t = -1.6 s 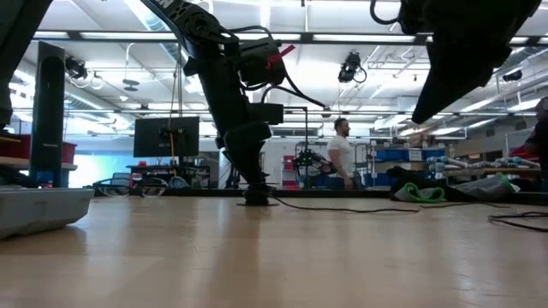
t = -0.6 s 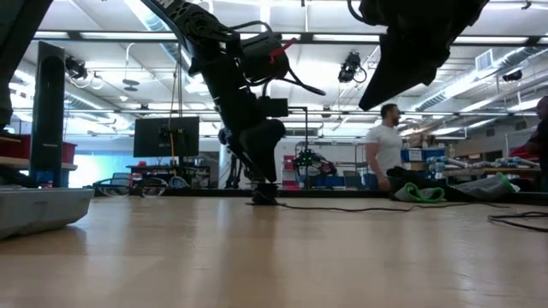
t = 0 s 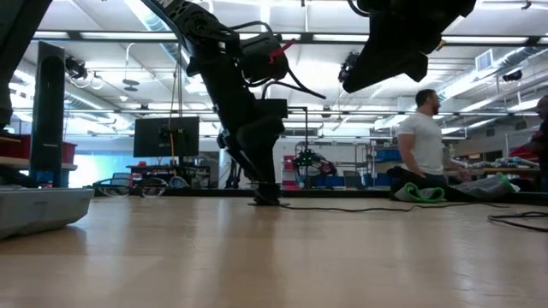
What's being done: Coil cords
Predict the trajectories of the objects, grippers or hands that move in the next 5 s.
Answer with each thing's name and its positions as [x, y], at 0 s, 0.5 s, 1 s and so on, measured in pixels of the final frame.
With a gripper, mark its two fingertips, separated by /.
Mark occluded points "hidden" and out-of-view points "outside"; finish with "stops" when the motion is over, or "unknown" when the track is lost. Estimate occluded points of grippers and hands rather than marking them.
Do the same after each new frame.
black spool: [268, 194] [267, 195] [266, 196] [266, 196] [265, 196] [263, 196] [260, 196] [266, 188] [308, 184] [343, 184] [341, 183]
black cord: [420, 209] [420, 209] [420, 209] [420, 209] [418, 206] [416, 200] [413, 193] [446, 189] [475, 198] [486, 204] [484, 196]
robot's left gripper: [259, 178]/[273, 183] [257, 181]/[272, 184] [262, 185]/[270, 183] [261, 186]/[271, 183] [259, 186]/[269, 183] [259, 185]/[269, 185] [250, 186]/[259, 189] [245, 187]/[254, 191] [253, 187]/[264, 186] [238, 189]/[248, 194] [250, 186]/[262, 189]
robot's right gripper: [347, 90]/[347, 91] [319, 120]/[320, 121] [272, 157]/[275, 158] [254, 193]/[263, 194] [270, 211]/[277, 211] [274, 211]/[274, 211] [292, 175]/[292, 175] [416, 167]/[416, 167] outside outside [469, 42]/[469, 42]

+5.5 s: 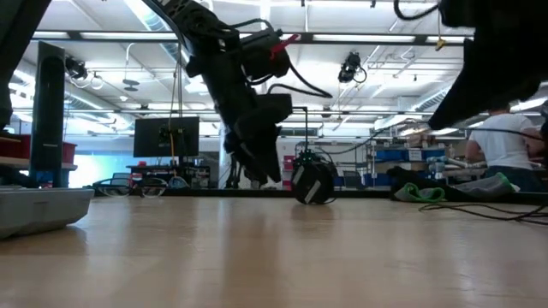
black cord: [474, 175] [471, 179] [468, 180] [466, 181] [466, 182] [467, 181] [464, 182] [458, 182] [437, 217] stops
robot's left gripper: [264, 182]/[277, 182] [273, 171]/[292, 171] [290, 162]/[313, 159] [288, 156]/[309, 153] [278, 166]/[297, 165] [264, 157]/[282, 155] [263, 160]/[281, 157] [263, 162]/[279, 159] [264, 161]/[281, 158] [267, 158]/[285, 154] [268, 158]/[285, 153]
robot's right gripper: [433, 124]/[433, 124] [410, 147]/[410, 147] [392, 150]/[392, 150] [392, 155]/[392, 155] [390, 154]/[390, 154] [406, 153]/[406, 153] [417, 163]/[419, 167] [412, 148]/[416, 157] [384, 121]/[389, 125] [339, 154]/[345, 156] [319, 163]/[332, 167]

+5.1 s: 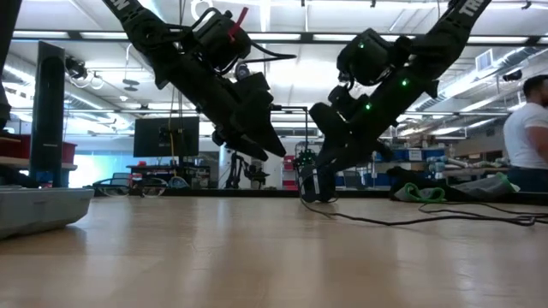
black spool: [319, 182] [296, 170] [269, 178] [253, 183] [252, 183] [255, 183] stops
black cord: [437, 217] [429, 218] [422, 219] stops
robot's left gripper: [268, 158]/[285, 153] [255, 158]/[270, 153] [244, 132]/[256, 123] [239, 136]/[251, 129] [233, 136]/[246, 136] [231, 137]/[245, 137] [243, 153]/[256, 152] [243, 151]/[256, 152] stops
robot's right gripper: [316, 167]/[329, 172] [307, 166]/[308, 166] [268, 171]/[268, 172] [269, 163]/[274, 178] [271, 160]/[274, 173] [286, 173]/[286, 174] [322, 149]/[323, 149] [310, 149]/[311, 149] [287, 176]/[288, 171] [293, 191]/[292, 181] [296, 192]/[295, 187]

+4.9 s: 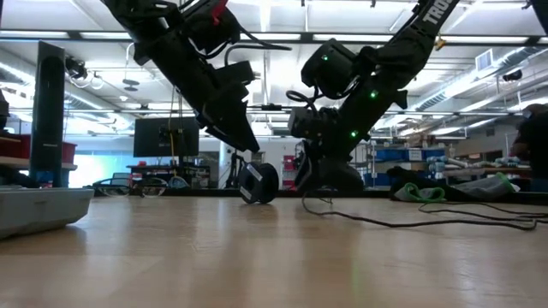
black spool: [259, 183] [250, 183] [262, 183] [274, 185] [282, 191] [249, 194] [191, 196] [197, 197] [216, 198] [225, 198] [228, 198]
black cord: [420, 221] [417, 222] [415, 223] [405, 221] [386, 209] [371, 186] [360, 162] [362, 171] [362, 184] [354, 185] [346, 185]
robot's left gripper: [246, 149]/[258, 149] [238, 150]/[255, 152] [233, 183]/[251, 186] [245, 197]/[263, 202] [252, 200]/[268, 199] [247, 195]/[262, 193] [245, 196]/[260, 194] [246, 196]/[260, 195] [263, 158]/[274, 148] [270, 153]/[284, 136] [274, 147]/[290, 128]
robot's right gripper: [297, 193]/[295, 186] [296, 190]/[296, 190] [294, 190]/[294, 190] [292, 180]/[292, 180] [300, 118]/[300, 118] [310, 62]/[310, 62] [333, 3]/[333, 3] [357, 1]/[357, 1] [361, 82]/[361, 82] [351, 111]/[351, 111] [335, 97]/[335, 97]

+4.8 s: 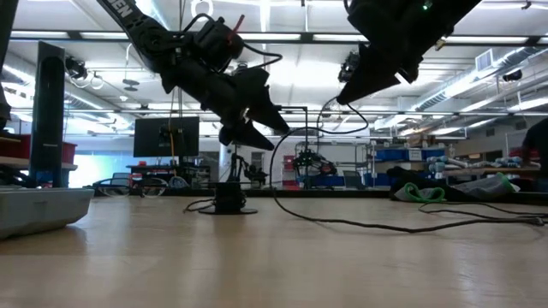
black spool: [228, 198] [228, 198] [228, 198] [228, 198] [228, 198] [238, 197] [240, 197] stops
black cord: [347, 185] [345, 184] [344, 184] [341, 182] [337, 178] [339, 178] [338, 175] [337, 173] [332, 180] [327, 190] [325, 195]
robot's left gripper: [274, 147]/[289, 130] [276, 146]/[291, 125] [285, 137]/[291, 105] [302, 116]/[306, 96] [299, 110]/[312, 96] [289, 112]/[302, 107] [296, 110]/[303, 107] [302, 105]/[307, 100] [302, 105]/[302, 105] [298, 110]/[298, 110] [294, 118]/[295, 117]
robot's right gripper: [341, 103]/[341, 103] [334, 96]/[334, 96] [334, 96]/[334, 96] [329, 91]/[329, 91] [310, 71]/[310, 71] [317, 71]/[317, 71] [315, 63]/[315, 63] [310, 44]/[310, 44] [313, 40]/[313, 40] [365, 51]/[365, 51] [361, 42]/[361, 42]

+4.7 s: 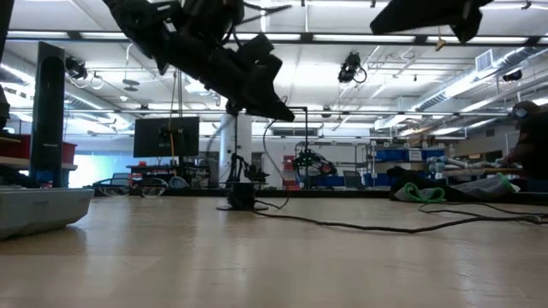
black spool: [242, 197] [242, 197] [242, 197] [243, 196] [244, 196] [246, 196] [246, 196] [252, 193] [286, 181] [317, 181] [339, 186]
black cord: [325, 194] [325, 195] [325, 194] [326, 191] [326, 188] [326, 187] [326, 188] [326, 193] [334, 198] [364, 211] [369, 215]
robot's left gripper: [293, 117]/[293, 117] [294, 118]/[296, 117] [294, 115]/[298, 114] [303, 93]/[307, 92] [307, 76]/[311, 75] [309, 73]/[313, 72] [309, 76]/[313, 75] [304, 86]/[308, 85] [299, 82]/[305, 81] stops
robot's right gripper: [375, 31]/[375, 31] [350, 81]/[350, 81] [332, 100]/[334, 103] [303, 78]/[309, 92] [293, 53]/[297, 70] [292, 57]/[296, 72] [276, 68]/[280, 82] [274, 78]/[274, 79] [289, 89]/[289, 90] [366, 167]/[366, 167] [463, 205]/[463, 205]

